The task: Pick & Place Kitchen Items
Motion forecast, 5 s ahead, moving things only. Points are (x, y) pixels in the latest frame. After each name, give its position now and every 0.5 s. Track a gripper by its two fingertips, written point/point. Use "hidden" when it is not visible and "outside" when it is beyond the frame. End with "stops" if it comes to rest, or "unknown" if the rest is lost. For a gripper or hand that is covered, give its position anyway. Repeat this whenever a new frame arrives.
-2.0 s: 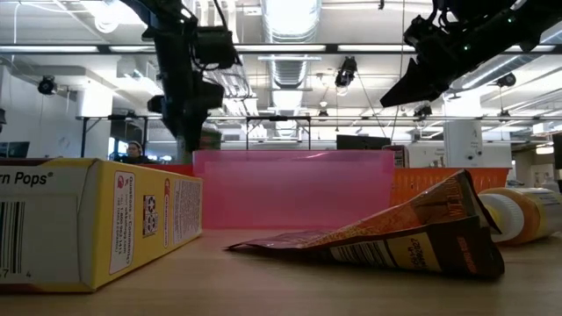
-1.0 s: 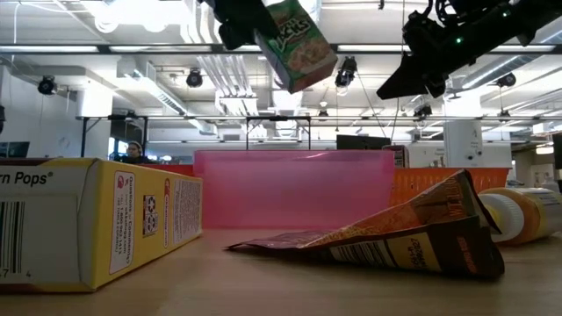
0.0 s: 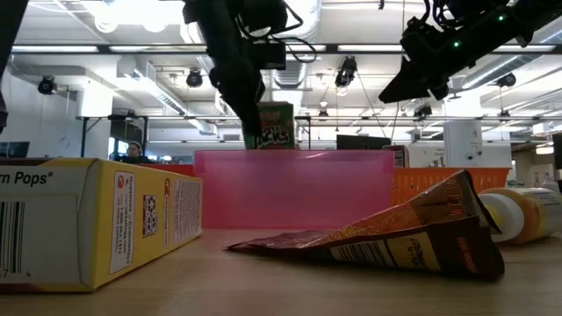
green Apple Jacks cereal box: (270, 143) (259, 167) (263, 169) (260, 173) stops
robot's left gripper: (255, 133)/(253, 133) (245, 153)/(242, 155) (250, 155)/(248, 155) (249, 155)/(246, 156) (242, 135)/(239, 134) (236, 74)/(236, 66) (212, 47)/(214, 34) (170, 76)/(173, 62) (142, 91)/(157, 88) (142, 110)/(161, 111) (165, 134)/(183, 132)

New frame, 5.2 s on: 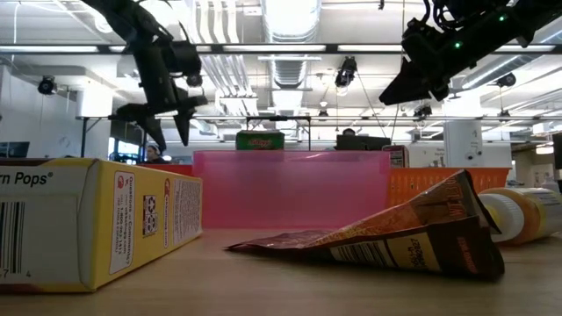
robot's left gripper: (161, 146)/(183, 143) (151, 148)/(175, 146) (147, 149)/(172, 147) (144, 158)/(170, 158) (145, 175)/(171, 177) (144, 178)/(170, 180) (143, 180)/(169, 182) (146, 180)/(166, 181) (146, 180)/(165, 182) (158, 150)/(176, 149) (180, 98)/(196, 88)
robot's right gripper: (380, 101)/(384, 104) (380, 102)/(385, 105) (380, 102)/(384, 105) (380, 101)/(385, 105) (380, 102)/(385, 105) (381, 103)/(384, 105) (382, 103)/(383, 104) (381, 102)/(384, 104) (396, 102)/(399, 105) stops

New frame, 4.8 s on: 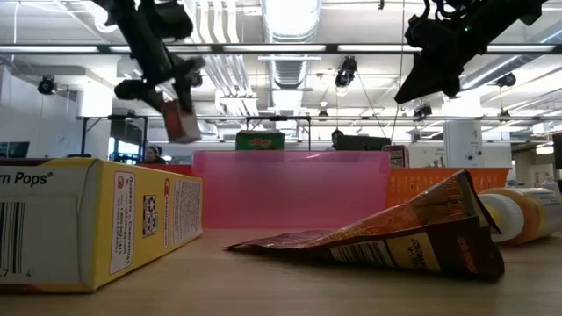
red cereal box: (180, 121) (197, 81) (198, 75) (188, 112) (177, 149) (174, 170) (176, 179) (177, 184) (180, 186) stops
robot's left gripper: (171, 117)/(188, 111) (196, 80)/(209, 65) (201, 77)/(209, 58) (203, 116)/(205, 107) (184, 140)/(182, 134) (186, 150)/(179, 147) (189, 158)/(181, 157) (195, 170)/(184, 172) (203, 161)/(192, 164) (206, 134)/(195, 137) (179, 105)/(174, 102)

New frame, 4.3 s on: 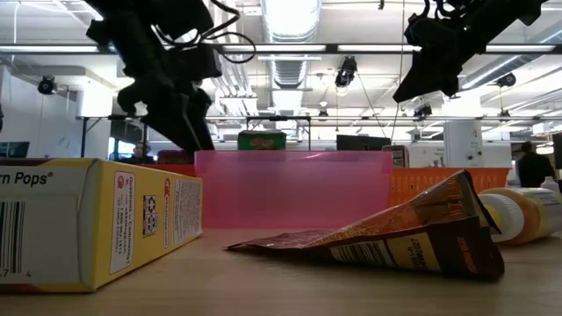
robot's left gripper: (208, 149)/(197, 152) (193, 110)/(186, 109) (156, 100)/(154, 98) (145, 89)/(142, 85) (134, 77)/(134, 73) (137, 75)/(138, 71) (146, 71)/(148, 71) stops
robot's right gripper: (395, 100)/(395, 101) (394, 100)/(396, 102) (393, 99)/(397, 103) (393, 98)/(397, 104) (392, 97)/(398, 104) (392, 97)/(398, 105) (386, 90)/(393, 100) (400, 88)/(404, 102) (479, 109)/(481, 121) (516, 114)/(516, 126) (551, 149)/(550, 157)

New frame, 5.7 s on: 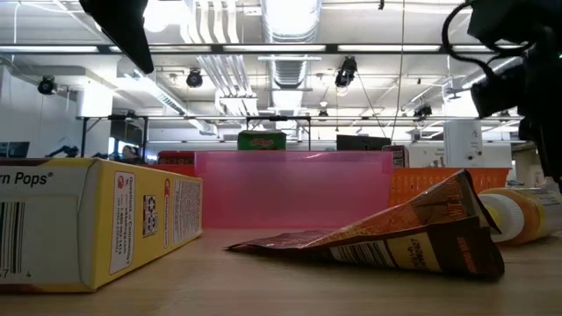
small dark cylindrical item: hidden hidden hidden hidden (536, 156) (482, 123) (444, 126) hidden hidden hidden hidden
robot's right gripper: outside/(559, 183) (560, 203)/(557, 203) (554, 198)/(551, 198) (552, 191)/(550, 192) (534, 143)/(531, 145) (475, 101)/(474, 105) (438, 113)/(438, 116) (408, 153)/(406, 155) (394, 182)/(393, 182) (393, 192)/(392, 192) (390, 190)/(388, 190)

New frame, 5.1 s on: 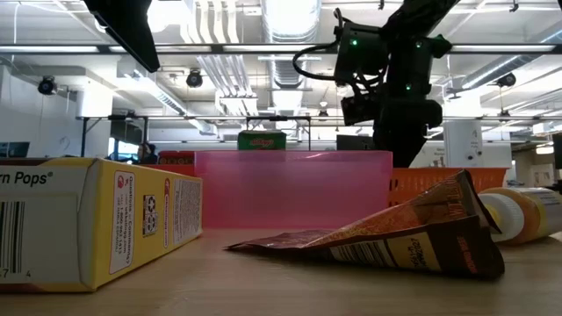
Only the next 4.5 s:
robot's right gripper: (390, 189)/(387, 188) (387, 165)/(385, 167) (395, 88)/(393, 92) (432, 94)/(432, 95) (441, 107)/(441, 107) (457, 126)/(457, 126) (459, 116)/(459, 116) (437, 102)/(437, 102) (435, 109)/(435, 109) (417, 115)/(422, 117)

